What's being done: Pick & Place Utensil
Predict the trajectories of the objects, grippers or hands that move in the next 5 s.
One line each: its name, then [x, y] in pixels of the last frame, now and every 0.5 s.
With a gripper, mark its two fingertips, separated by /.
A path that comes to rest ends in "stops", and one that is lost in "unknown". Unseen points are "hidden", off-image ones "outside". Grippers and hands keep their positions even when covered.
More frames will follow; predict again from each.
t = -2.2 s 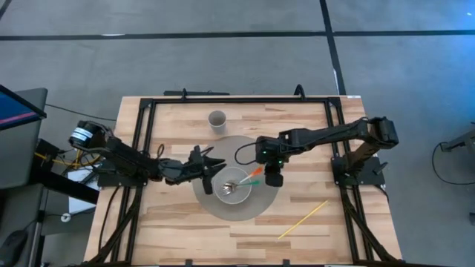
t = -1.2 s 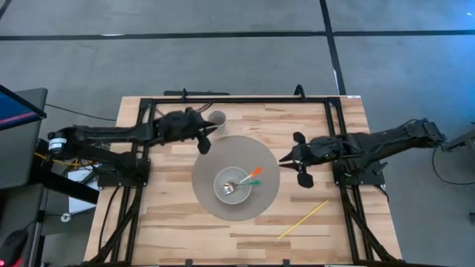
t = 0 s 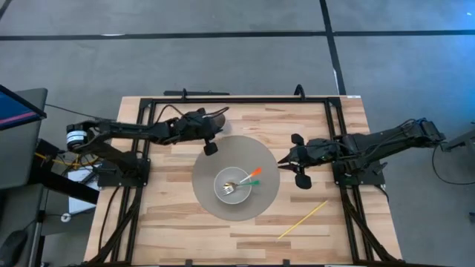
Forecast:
grey cup: [217, 123] [209, 141] [209, 146] stops
robot's left gripper: [222, 129]/[222, 130] [213, 147]/[213, 148] [209, 151]/[209, 152] [212, 151]/[213, 155] [213, 148]/[214, 153] [206, 137]/[207, 143] [207, 138]/[208, 144] [209, 142]/[210, 147] stops
robot's right gripper: [278, 167]/[278, 164] [278, 167]/[278, 164] [278, 167]/[278, 164] [276, 166]/[276, 163] [272, 165]/[272, 162] [273, 194]/[273, 190] [315, 210]/[316, 206] [319, 212]/[319, 209] [319, 211]/[319, 210] [315, 210]/[315, 208] [315, 209]/[314, 201]

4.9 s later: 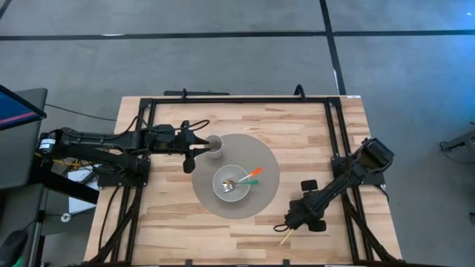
yellow straw: [299, 220] [295, 208] [274, 188] [249, 169] [234, 154] [232, 153] [229, 149] [229, 149] [227, 147] [222, 137] [218, 133]
robot's left gripper: [209, 143]/[210, 149] [209, 143]/[210, 149] [211, 152]/[211, 158] [216, 152]/[214, 159] [226, 154]/[225, 161] [226, 143]/[226, 149] [225, 140]/[226, 147] [231, 140]/[232, 145] [231, 144]/[231, 145] [227, 129]/[227, 129] [220, 128]/[220, 129]
robot's right gripper: [315, 209]/[313, 201] [310, 211]/[310, 210] [277, 202]/[277, 201] [244, 172]/[244, 172] [233, 157]/[233, 157] [232, 158]/[232, 158] [228, 156]/[228, 156] [228, 156]/[228, 156] [229, 158]/[230, 154] [241, 160]/[244, 152] [240, 160]/[243, 153]

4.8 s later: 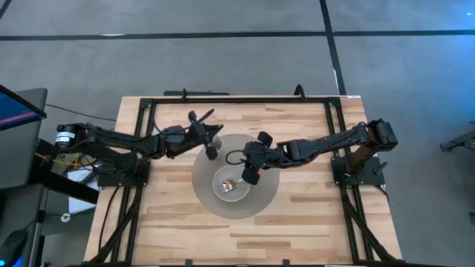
yellow straw: [220, 131] [218, 137] [227, 143] stops
robot's left gripper: [223, 126]/[223, 126] [218, 131]/[220, 134] [211, 129]/[214, 137] [186, 131]/[187, 139] [172, 133]/[173, 140] [172, 133]/[174, 139] [174, 134]/[176, 140] [176, 135]/[179, 140] [179, 137]/[181, 143] [183, 147]/[184, 154] [183, 147]/[184, 154]
robot's right gripper: [240, 160]/[243, 152] [238, 160]/[241, 152] [241, 158]/[244, 150] [269, 146]/[271, 137] [279, 146]/[281, 138] [297, 147]/[298, 139] [306, 151]/[306, 143] [304, 153]/[303, 146] [302, 155]/[302, 147] [299, 161]/[298, 153] [298, 164]/[297, 155]

